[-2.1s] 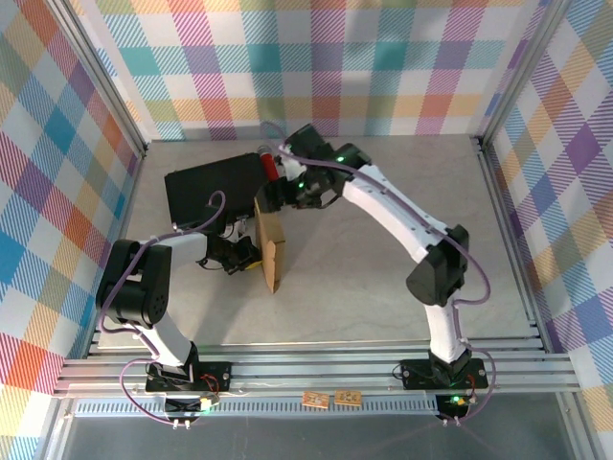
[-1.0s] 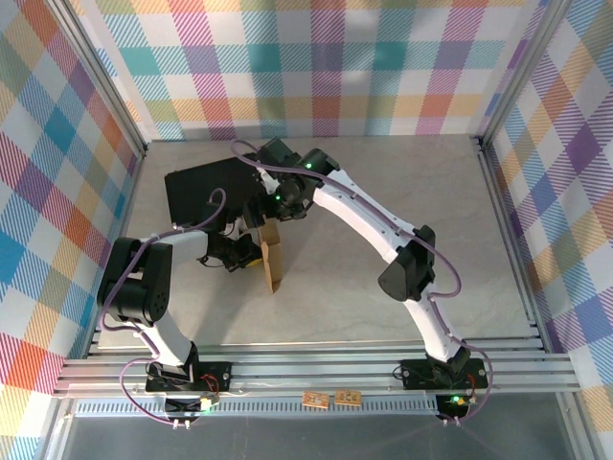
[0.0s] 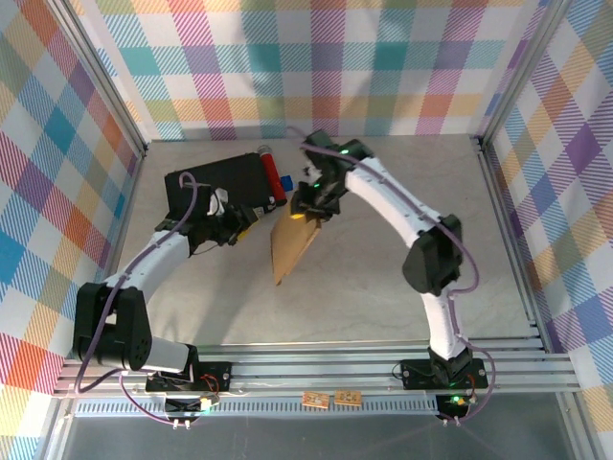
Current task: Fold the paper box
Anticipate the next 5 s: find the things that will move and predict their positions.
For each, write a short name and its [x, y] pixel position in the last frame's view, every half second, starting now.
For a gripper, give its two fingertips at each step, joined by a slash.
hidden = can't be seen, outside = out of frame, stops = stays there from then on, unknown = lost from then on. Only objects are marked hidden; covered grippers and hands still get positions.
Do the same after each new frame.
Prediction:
brown cardboard box: [294, 236] [323, 218] [322, 225] [321, 233] [303, 244] [287, 253] stops
robot's left gripper: [248, 229]/[257, 220] [270, 234]/[277, 217] [291, 244]/[293, 224] [298, 244]/[297, 231] [274, 259]/[274, 246] [257, 267]/[259, 255] stops
robot's right gripper: [297, 216]/[310, 219] [340, 203]/[346, 216] [343, 213]/[347, 227] [341, 218]/[346, 232] [363, 198]/[374, 218] [337, 227]/[346, 222] [330, 239]/[336, 233] [330, 241]/[335, 235] [329, 236]/[331, 234] [328, 237]/[328, 237] [327, 237]/[327, 237]

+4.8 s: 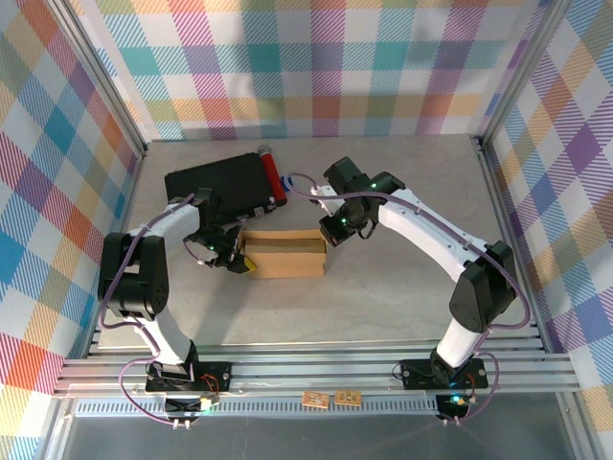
robot's left gripper: [254, 268]/[256, 257] [254, 269]/[257, 258] [255, 269]/[257, 258] [255, 269]/[257, 257] [252, 275]/[254, 258] [228, 269]/[237, 247] [217, 239]/[231, 231] [225, 241]/[241, 240] [232, 239]/[239, 238] [239, 236]/[240, 236] [243, 237]/[243, 237]

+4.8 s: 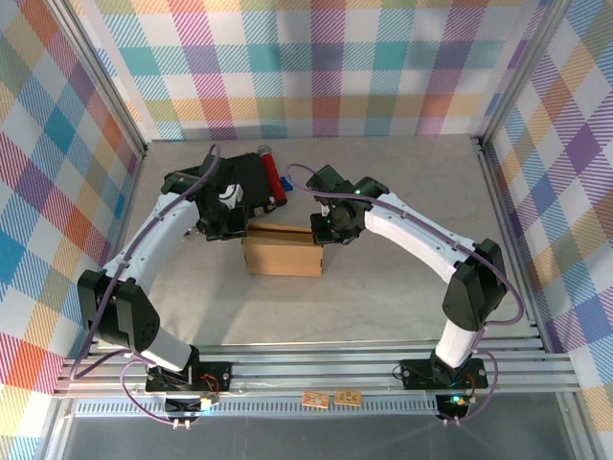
robot's left gripper: [242, 236]/[242, 236] [245, 236]/[245, 236] [245, 237]/[245, 237] [245, 246]/[245, 246] [246, 244]/[246, 244] [247, 244]/[247, 244] [249, 243]/[249, 243] [250, 244]/[250, 244] [245, 243]/[255, 236] [238, 259]/[246, 234] [246, 254]/[251, 228]

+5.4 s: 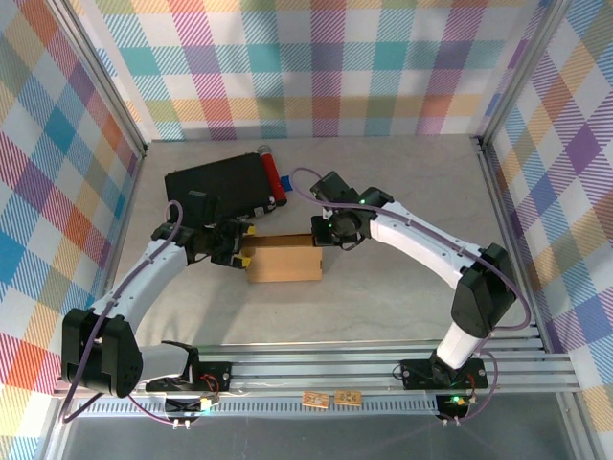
robot's left gripper: [249, 257]/[253, 236] [249, 257]/[252, 237] [248, 258]/[252, 238] [248, 256]/[251, 241] [247, 258]/[250, 244] [247, 259]/[249, 245] [247, 259]/[250, 245] [248, 260]/[250, 247] [248, 259]/[250, 249] [248, 258]/[250, 250] [257, 243]/[258, 237]
robot's right gripper: [320, 240]/[320, 240] [321, 241]/[321, 241] [323, 244]/[323, 244] [322, 250]/[329, 248] [318, 248]/[333, 249] [318, 238]/[331, 250] [316, 249]/[327, 260] [319, 257]/[323, 261] [322, 259]/[323, 259] [322, 260]/[322, 260] [328, 252]/[330, 253]

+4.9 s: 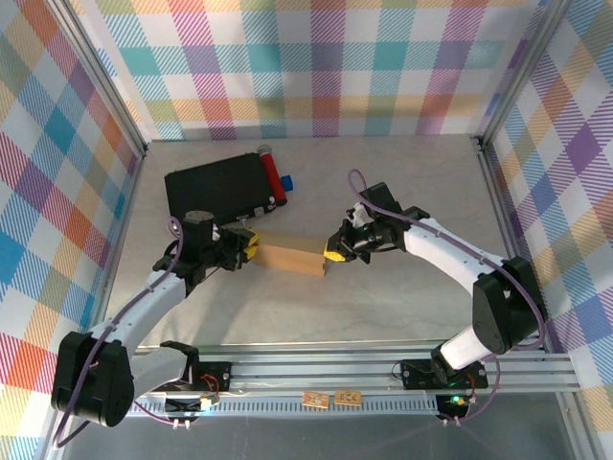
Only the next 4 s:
brown cardboard box: [290, 253] [298, 257] [306, 262] stops
robot's left gripper: [255, 244]/[256, 238] [259, 281]/[263, 268] [224, 258]/[246, 230] [135, 266]/[169, 241] [160, 269]/[194, 258] [170, 243]/[200, 230] [173, 234]/[204, 223] [192, 226]/[223, 222] [192, 226]/[223, 222]
robot's right gripper: [326, 253]/[327, 254] [343, 284]/[348, 286] [346, 235]/[373, 244] [415, 247]/[456, 246] [414, 256]/[449, 256] [402, 229]/[433, 227] [400, 224]/[431, 221] [402, 218]/[433, 217] [402, 219]/[433, 217]

